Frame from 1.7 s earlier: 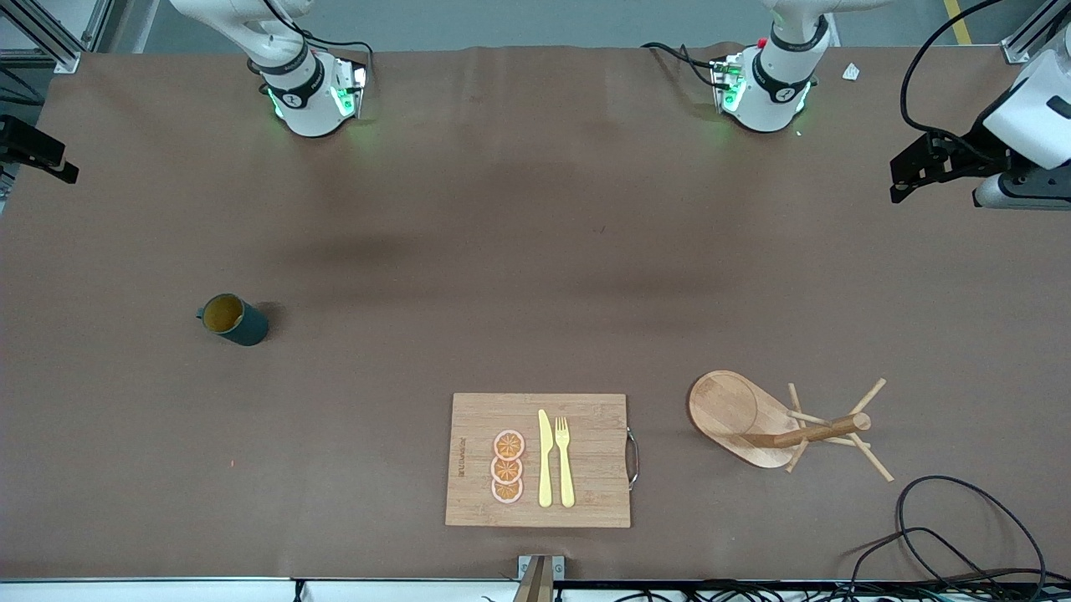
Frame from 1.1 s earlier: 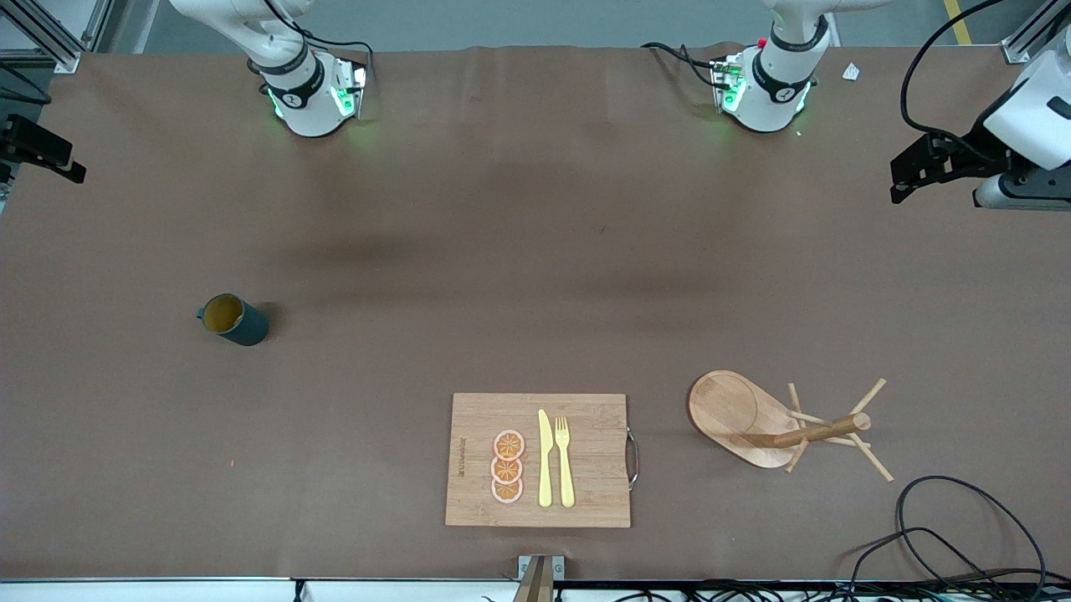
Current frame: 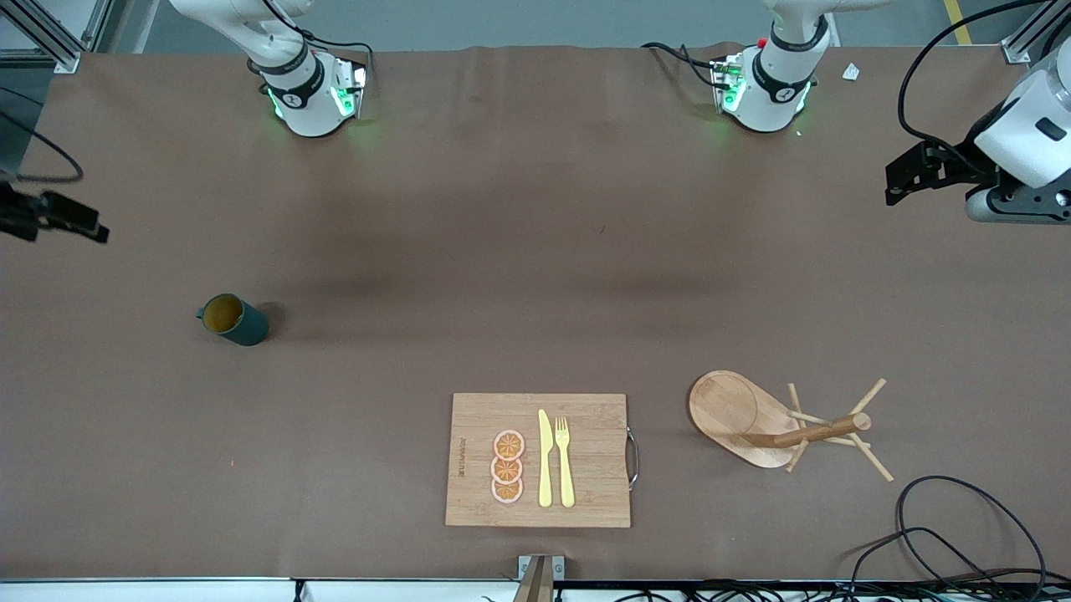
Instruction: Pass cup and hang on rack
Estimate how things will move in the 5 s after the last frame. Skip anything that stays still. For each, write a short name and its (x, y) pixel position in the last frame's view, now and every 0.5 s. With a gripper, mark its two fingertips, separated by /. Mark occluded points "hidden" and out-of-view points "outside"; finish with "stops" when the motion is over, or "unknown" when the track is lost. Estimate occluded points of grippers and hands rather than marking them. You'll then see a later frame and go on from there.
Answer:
dark teal cup: (234, 319) (234, 319) (234, 319) (236, 320) (257, 319) (319, 312) (433, 303) (512, 300) (544, 296) stops
robot's left gripper: (890, 200)/(963, 204) (890, 201)/(963, 204) (886, 200)/(959, 204) (881, 201)/(955, 205) (883, 202)/(955, 205) (887, 201)/(960, 204) (886, 200)/(959, 204) (885, 200)/(958, 204) (889, 201)/(962, 204) (886, 206)/(959, 207) (842, 224)/(913, 224)
robot's right gripper: (36, 229)/(102, 231) (126, 332)/(180, 324) (162, 337)/(207, 322) (197, 331)/(220, 322) (213, 323)/(215, 323) (288, 318)/(290, 317) (411, 303)/(413, 303) (491, 305)/(493, 304) (526, 296)/(528, 295) (523, 296)/(541, 293) (491, 301)/(538, 296)

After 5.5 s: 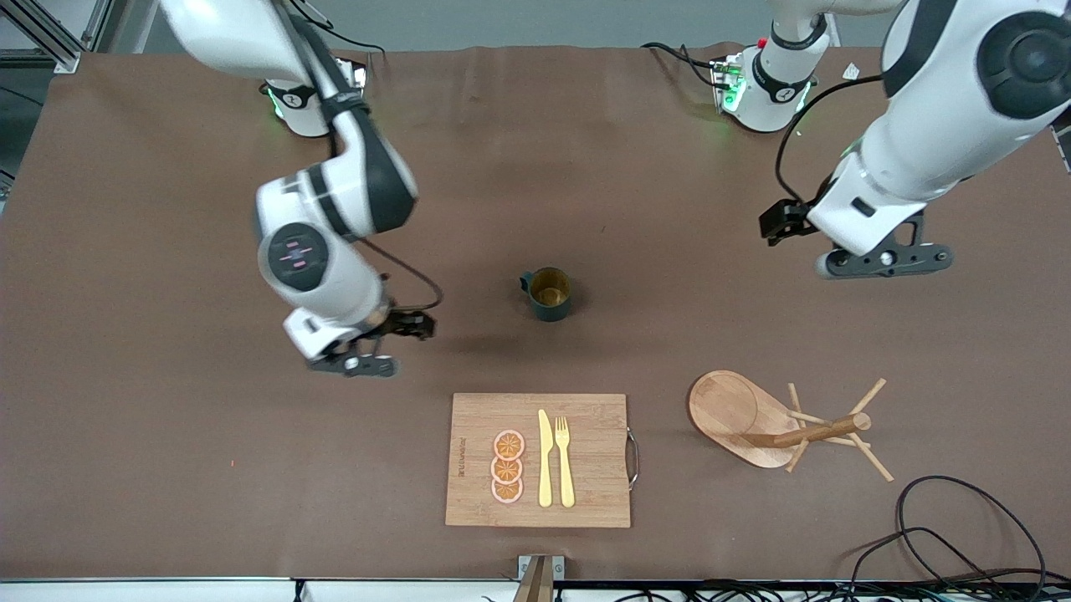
robot's left gripper: (771, 240)/(837, 236) (689, 263)/(748, 252) (594, 273)/(644, 253) (557, 275)/(599, 247) (517, 274)/(550, 242) (507, 291)/(529, 261) (510, 290)/(527, 266) (522, 293)/(537, 271) (522, 290)/(535, 272) (523, 282)/(530, 273) (518, 285)/(524, 277)
robot's right gripper: (366, 329)/(418, 333) (202, 327)/(258, 328) (109, 300)/(167, 306) (88, 296)/(147, 304) (54, 295)/(116, 301) (56, 290)/(118, 295) (60, 282)/(123, 286) (31, 246)/(97, 250) (24, 215)/(91, 219) (12, 199)/(80, 203) (6, 187)/(75, 190)

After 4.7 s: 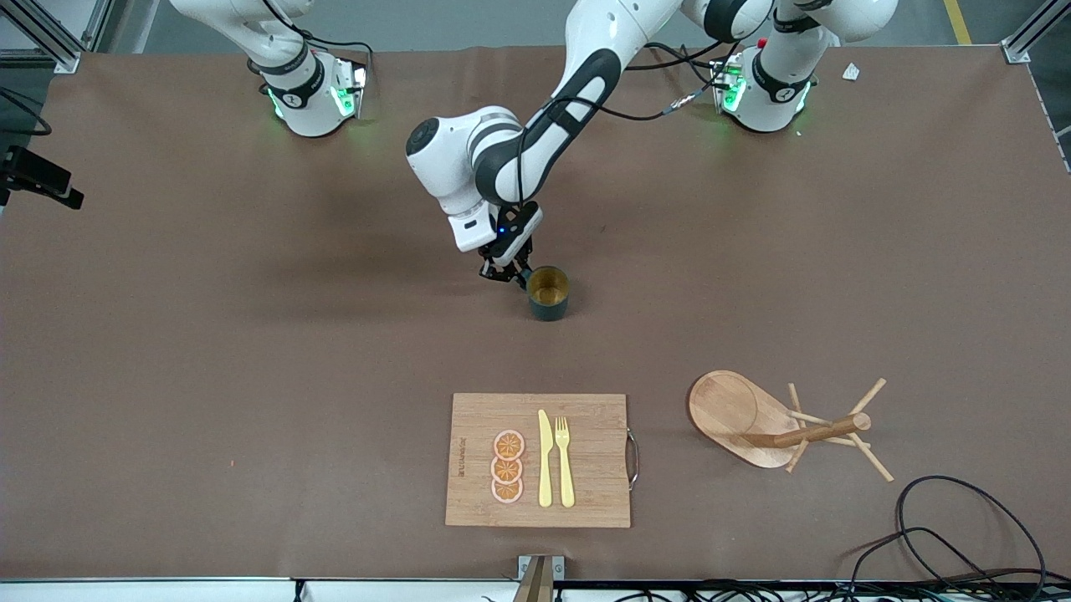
dark teal cup: (546, 293) (576, 313) (635, 340) (708, 368) (740, 377) (765, 390) (771, 401) (775, 407) (780, 413) (789, 419) (794, 421)
robot's left gripper: (522, 281)/(527, 273) (530, 294)/(537, 286) (615, 321)/(622, 310) (701, 354)/(705, 342) (755, 365)/(756, 353) (786, 378)/(785, 364) (796, 397)/(793, 383) (806, 403)/(803, 389) (806, 408)/(803, 394) (814, 413)/(811, 400) (821, 415)/(818, 402)
robot's right gripper: (9, 196)/(77, 199) (6, 183)/(76, 186) (3, 174)/(74, 177) stops

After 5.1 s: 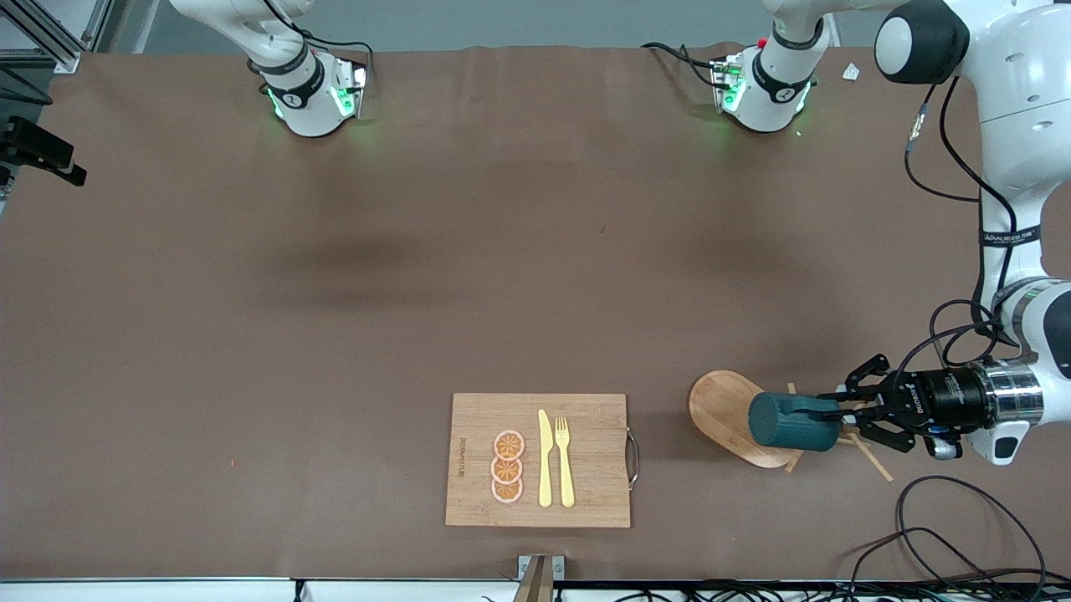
robot's left gripper: (822, 416)/(819, 402) (825, 418)/(821, 401) (843, 439)/(826, 381) (850, 418)/(835, 354) (811, 358)/(826, 309) (834, 341)/(886, 314) (917, 296)/(992, 284) (922, 230)/(997, 224) (914, 200)/(987, 194) (901, 188)/(975, 184) (881, 179)/(956, 181)

